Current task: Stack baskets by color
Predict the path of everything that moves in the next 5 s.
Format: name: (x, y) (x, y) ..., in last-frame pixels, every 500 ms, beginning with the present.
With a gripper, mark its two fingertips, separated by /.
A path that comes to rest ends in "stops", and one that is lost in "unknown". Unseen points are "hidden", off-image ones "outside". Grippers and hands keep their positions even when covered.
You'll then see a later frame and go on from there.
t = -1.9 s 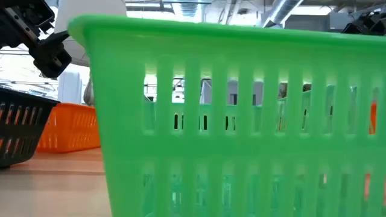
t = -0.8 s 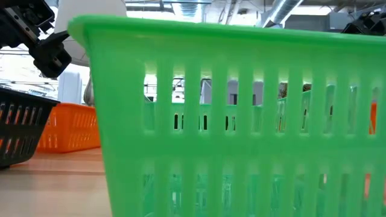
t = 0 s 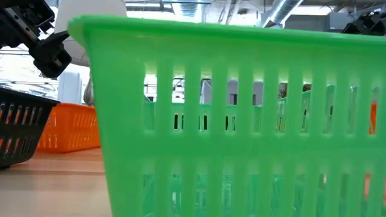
robot's left gripper: (70, 31)/outside (70, 31)/outside (71, 31)/outside (78, 34)/(56, 2) (96, 51)/(91, 26) (96, 30)/(89, 4) outside outside outside outside outside
robot's right gripper: (321, 63)/(312, 75) (321, 63)/(312, 75) (321, 63)/(312, 75) (321, 63)/(312, 75) (321, 63)/(312, 75) (321, 63)/(312, 75) (321, 64)/(312, 75) (316, 39)/(309, 62) (314, 11)/(306, 39) (311, 10)/(305, 38) outside

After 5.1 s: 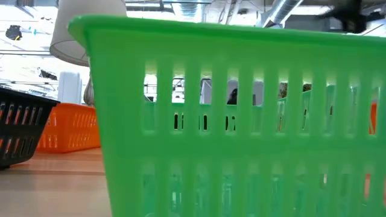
robot's left gripper: outside outside outside outside outside outside outside outside (93, 1)/outside (92, 3)/outside (92, 5)/outside
robot's right gripper: outside/(321, 17) (375, 84)/outside (379, 124)/outside (352, 127)/(355, 127) (328, 125)/(333, 126) (314, 113)/(330, 117) (290, 72)/(309, 79) (250, 89)/(266, 96) (228, 108)/(243, 112) (234, 112)/(248, 113) (228, 110)/(243, 112)

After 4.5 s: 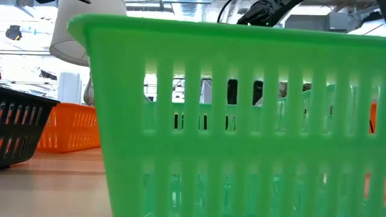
green slotted basket: hidden hidden hidden hidden hidden hidden hidden (323, 99) (312, 101) (306, 108) (310, 121)
robot's left gripper: (92, 3)/outside (92, 5)/outside (92, 9)/outside (92, 10)/outside (92, 10)/outside (93, 9)/outside outside outside outside outside outside
robot's right gripper: (234, 112)/(248, 113) (228, 110)/(243, 112) (227, 109)/(241, 111) (228, 119)/(242, 121) (234, 123)/(236, 123) (223, 89)/(223, 89) (268, 9)/(268, 9) (353, 39)/(354, 40) (333, 54)/(334, 54) (331, 74)/(332, 75) (333, 79)/(334, 80)

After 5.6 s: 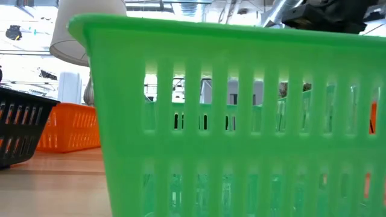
orange slotted basket: hidden hidden hidden hidden hidden hidden (255, 98) (193, 34) (124, 37) (102, 53) (93, 67)
robot's left gripper: outside (144, 1)/outside (135, 23)/(146, 7) (128, 35)/(140, 22) (128, 34)/(140, 21) (128, 35)/(140, 21) (122, 21)/(132, 4) outside outside stops
robot's right gripper: (313, 74)/(331, 80) (301, 77)/(318, 82) (261, 95)/(273, 95) (259, 125)/(270, 124) (251, 121)/(262, 120) (265, 131)/(268, 131) (231, 84)/(231, 84) outside outside (61, 9)/(62, 9) (45, 27)/(45, 28)

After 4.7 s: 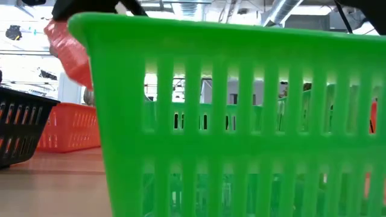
orange slotted basket: (93, 59) (92, 72) (89, 96) (84, 121) stops
orange slotted basket: (71, 127) (73, 127) (78, 127) (83, 128) stops
black slotted basket: hidden hidden hidden hidden hidden hidden hidden hidden (171, 51) (204, 8) (199, 57)
robot's left gripper: outside outside outside (77, 1)/outside (71, 9)/outside (70, 14)/outside stops
robot's right gripper: (55, 13)/(56, 14) (46, 33)/(47, 34) (48, 39)/(61, 46) (56, 23)/(80, 37) (115, 44)/(129, 50) (125, 88)/(135, 88) (123, 121)/(132, 118) (134, 125)/(134, 125) (169, 38)/(169, 38) outside (201, 63)/(201, 63)

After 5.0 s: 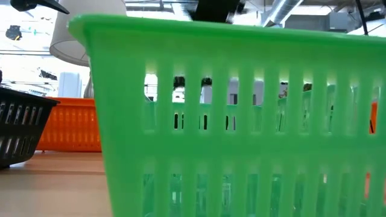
black slotted basket: (199, 57) (196, 63) (212, 44) (219, 44) (213, 71) (206, 98) (202, 115) hidden hidden hidden hidden
robot's right gripper: (201, 63)/(201, 63) (203, 63)/(203, 63) outside (215, 44)/(215, 44) (206, 82)/(206, 82) (205, 100)/(205, 100) (219, 82)/(218, 82) outside/(279, 9) outside outside outside

